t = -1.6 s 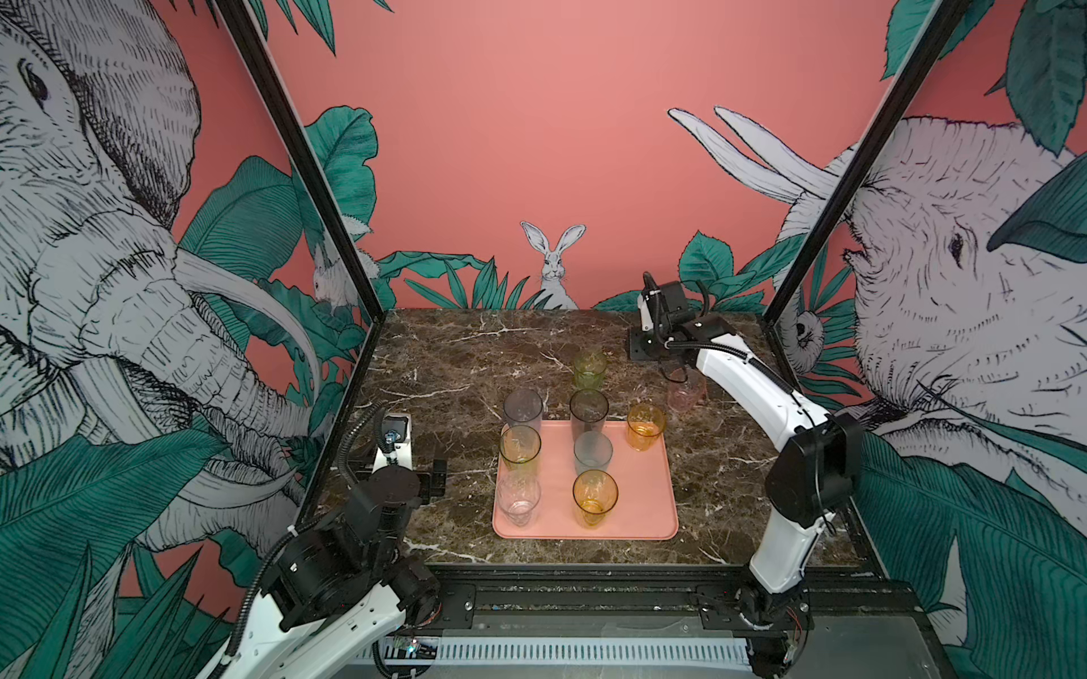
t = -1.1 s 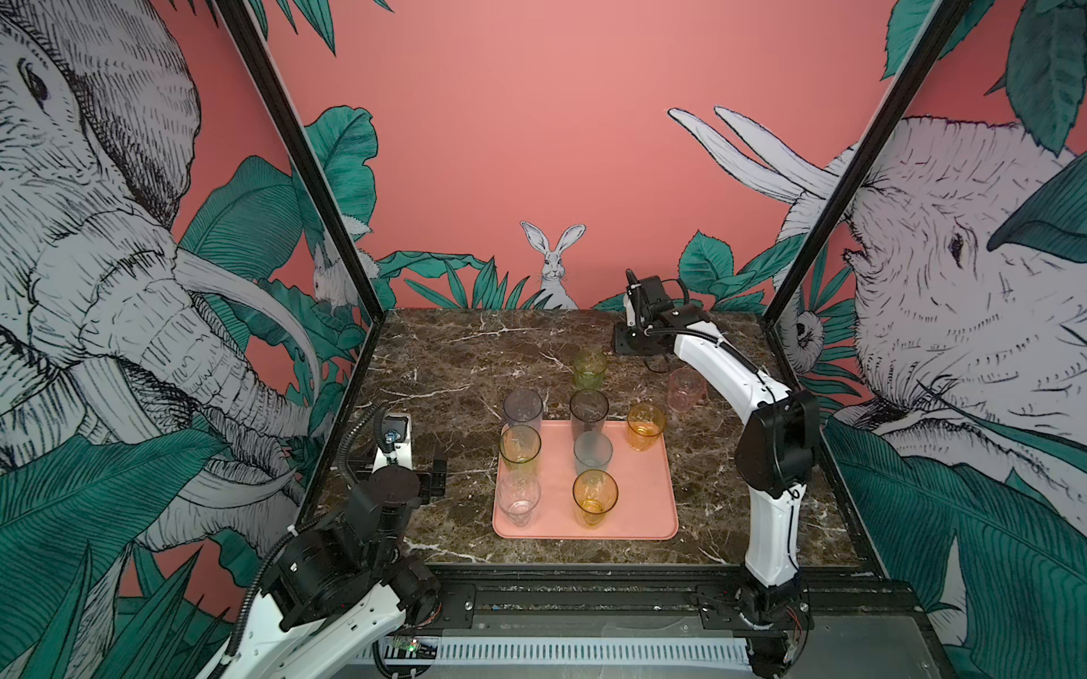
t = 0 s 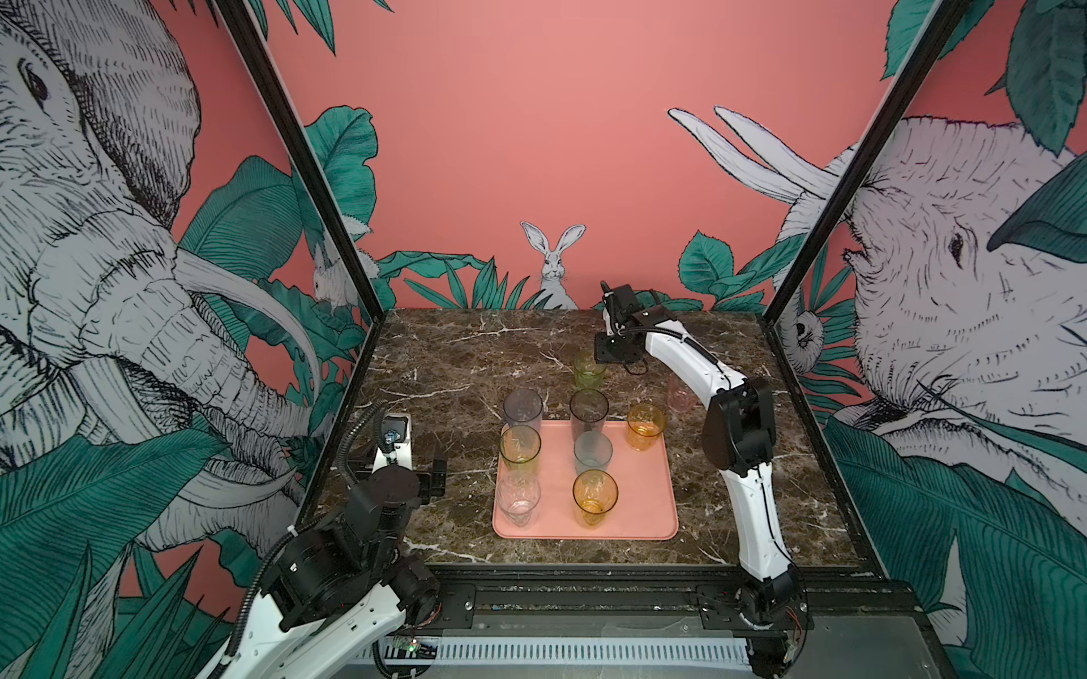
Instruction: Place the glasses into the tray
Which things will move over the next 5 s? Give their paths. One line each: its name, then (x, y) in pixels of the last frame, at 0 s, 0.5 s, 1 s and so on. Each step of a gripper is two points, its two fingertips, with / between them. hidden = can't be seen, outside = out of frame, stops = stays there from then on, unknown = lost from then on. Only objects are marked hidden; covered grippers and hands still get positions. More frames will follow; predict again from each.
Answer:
short green glass: (589, 370) (589, 370) (589, 370) (588, 371) (586, 372) (590, 362) (603, 350) (620, 341) (638, 357) (655, 387) (664, 424)
robot's left gripper: (378, 441)/(437, 444) (378, 441)/(437, 444) (378, 441)/(437, 444) (378, 441)/(437, 444) (378, 441)/(437, 444) (378, 441)/(437, 444) (378, 441)/(437, 443) (386, 436)/(445, 439) (389, 426)/(448, 425) (403, 421)/(460, 421) (410, 417)/(466, 418)
robot's right gripper: (594, 357)/(611, 358) (594, 362)/(608, 363) (596, 365)/(605, 366) (599, 366)/(601, 366) (599, 366)/(601, 366) (605, 356)/(606, 356) (618, 340)/(619, 340) (638, 333)/(640, 332) (657, 353)/(659, 353) (681, 382)/(684, 382) (685, 423)/(687, 423)

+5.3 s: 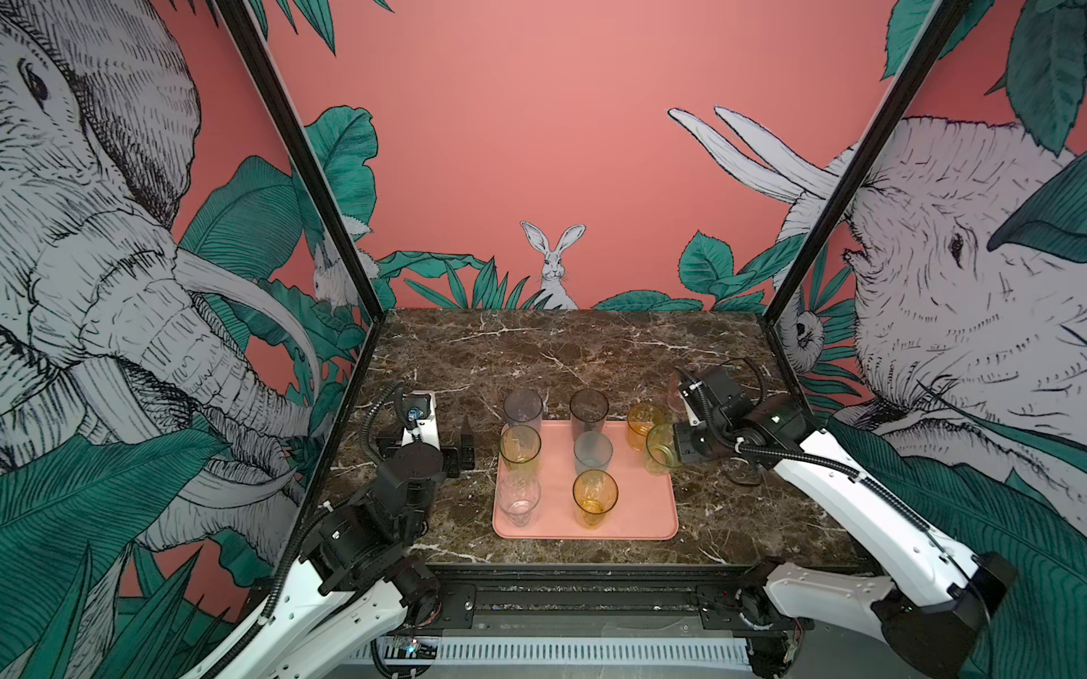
short green glass: (664, 446) (656, 457) stops
robot's right gripper: (683, 444)/(685, 444) (674, 455)/(676, 455) (668, 458)/(670, 458) (670, 460)/(672, 460) (668, 460)/(670, 460) (666, 459)/(667, 459) (664, 458)/(666, 458) (661, 458)/(669, 458) (659, 446)/(677, 446) (672, 423)/(698, 422) (683, 391)/(711, 392)

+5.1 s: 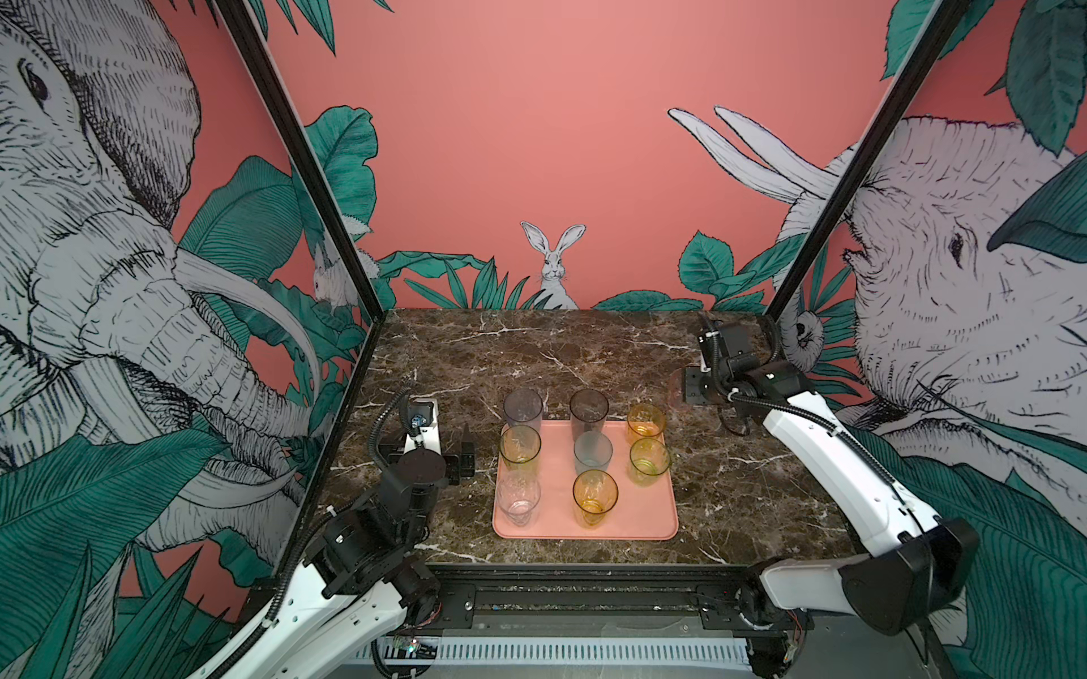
short pink glass: (684, 392) (684, 392) (684, 392) (684, 392) (684, 392) (683, 391) (680, 389) (677, 384) (679, 382) (690, 365) (681, 372)
robot's right gripper: (685, 383)/(713, 384) (689, 363)/(716, 367) (698, 368)/(724, 375) (698, 374)/(723, 381) (694, 380)/(719, 388) (691, 386)/(712, 393) (693, 390)/(703, 393) (696, 386)/(698, 387) (696, 387)/(698, 388) (703, 367)/(705, 368) (697, 372)/(700, 373)

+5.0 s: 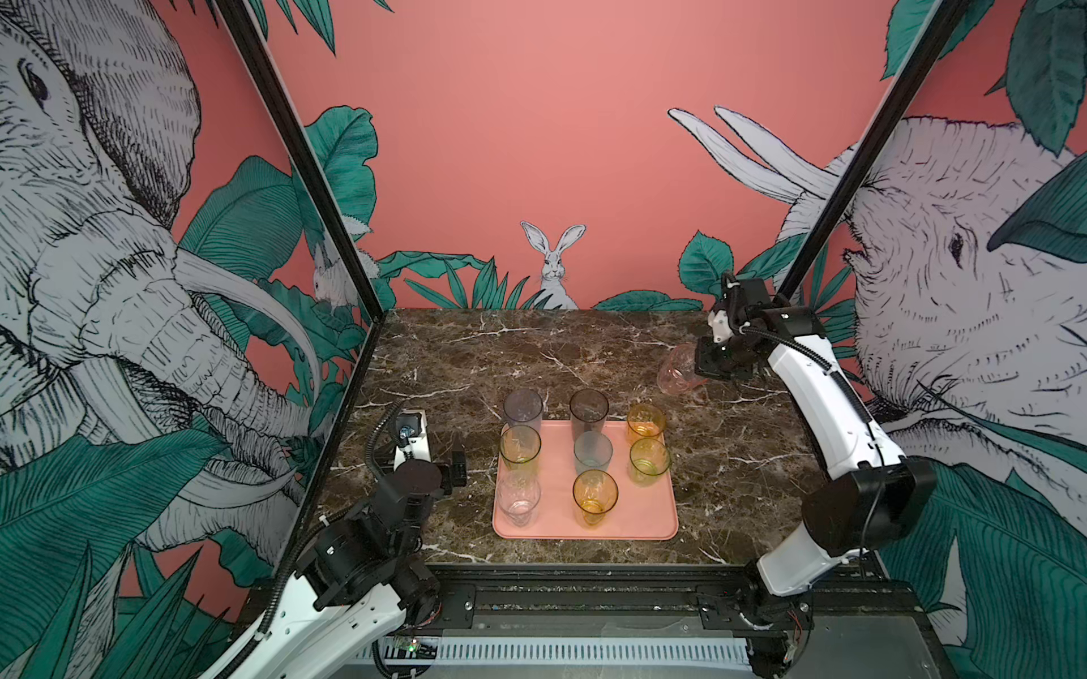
short pink glass: (681, 372) (684, 396) (686, 439) (686, 475) (678, 489) (667, 497) (660, 503) stops
robot's right gripper: (697, 372)/(700, 373) (700, 396)/(703, 397) (703, 441)/(706, 441) (702, 473)/(704, 473) (691, 494)/(694, 494) (680, 498)/(682, 498) (673, 502)/(676, 502) (670, 504)/(672, 504) (669, 507)/(673, 506) (663, 505)/(678, 504) (661, 486)/(687, 482)

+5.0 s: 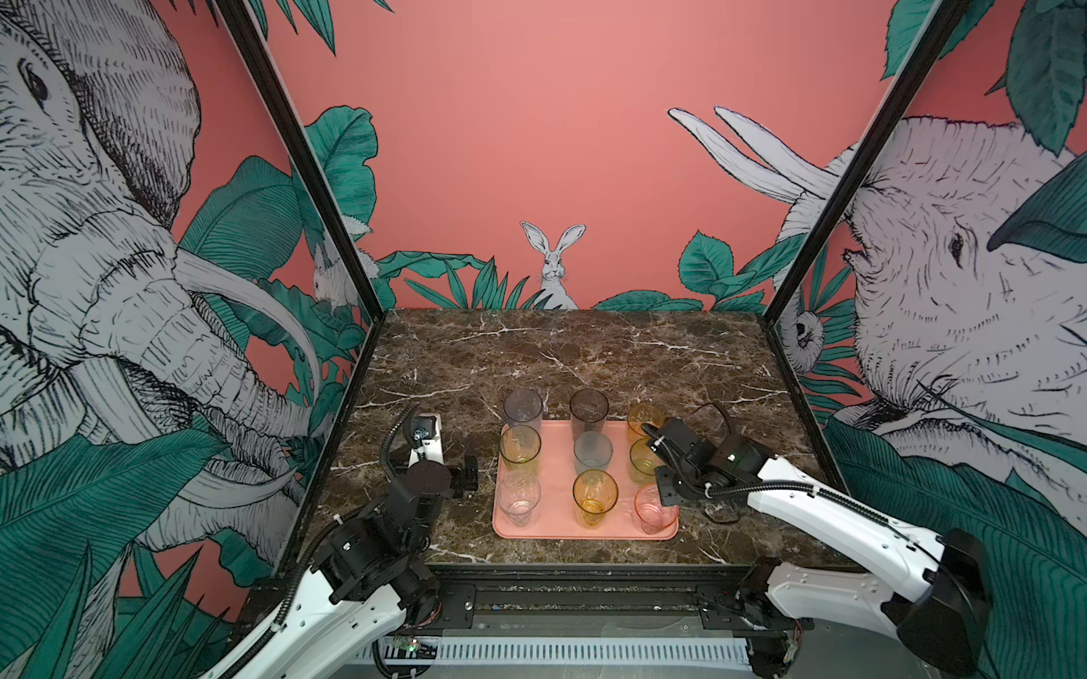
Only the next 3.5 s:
robot's left gripper: (419, 442)/(471, 442) (414, 426)/(469, 428) (410, 401)/(463, 401) (387, 395)/(437, 388) (390, 424)/(435, 419) (403, 405)/(447, 403) (417, 403)/(459, 404) (416, 401)/(458, 402)
robot's right gripper: (661, 488)/(686, 485) (669, 450)/(703, 445) (684, 400)/(729, 395) (705, 396)/(753, 398) (705, 403)/(749, 404) (700, 407)/(743, 407) stops

